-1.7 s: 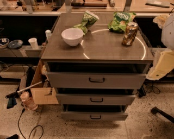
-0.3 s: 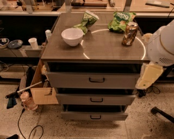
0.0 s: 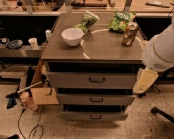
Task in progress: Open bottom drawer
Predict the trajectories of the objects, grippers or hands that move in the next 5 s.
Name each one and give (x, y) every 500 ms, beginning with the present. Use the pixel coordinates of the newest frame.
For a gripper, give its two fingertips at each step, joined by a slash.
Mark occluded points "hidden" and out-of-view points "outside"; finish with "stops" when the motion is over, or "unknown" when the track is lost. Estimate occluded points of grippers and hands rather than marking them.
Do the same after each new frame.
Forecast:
white gripper with yellow fingers: (140, 44)/(135, 91) (137, 52)/(132, 96) (135, 57)/(131, 100) (133, 61)/(131, 102) (132, 67)/(131, 106) (132, 72)/(128, 111) (130, 77)/(123, 115) (128, 81)/(119, 118) (128, 83)/(117, 118) (127, 87)/(115, 120) (126, 90)/(114, 122)

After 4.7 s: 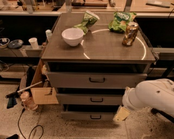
white gripper with yellow fingers: (126, 88)/(114, 121) (125, 91)/(113, 122) (124, 94)/(112, 124) (122, 96)/(110, 125) (120, 98)/(108, 125) (119, 100)/(107, 125) (116, 102)/(105, 127) (113, 104)/(105, 129) (113, 105)/(104, 130) (110, 107)/(104, 132) (108, 109)/(104, 134)

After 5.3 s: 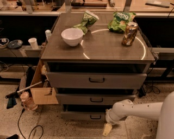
white gripper with yellow fingers: (106, 110)/(104, 135) (105, 110)/(105, 135) (105, 110)/(105, 136) (104, 110)/(105, 135) (104, 110)/(104, 134) (104, 110)/(103, 133) (104, 109)/(102, 131) (104, 109)/(101, 129) (103, 109)/(101, 129) stops

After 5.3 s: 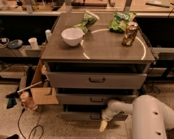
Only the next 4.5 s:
gray drawer with black handle: (94, 113) (94, 114) (95, 116) (95, 118) (95, 118) (95, 118) (95, 119) (95, 120) (95, 123) (95, 125)
white gripper with yellow fingers: (102, 110)/(101, 131) (104, 113)/(103, 134) (106, 116)/(105, 137) (107, 119)/(107, 138) (107, 119)/(106, 138) (106, 119)/(104, 138) (105, 120)/(104, 138) (107, 123)/(107, 138) (107, 124)/(108, 138) (112, 130)/(113, 138)

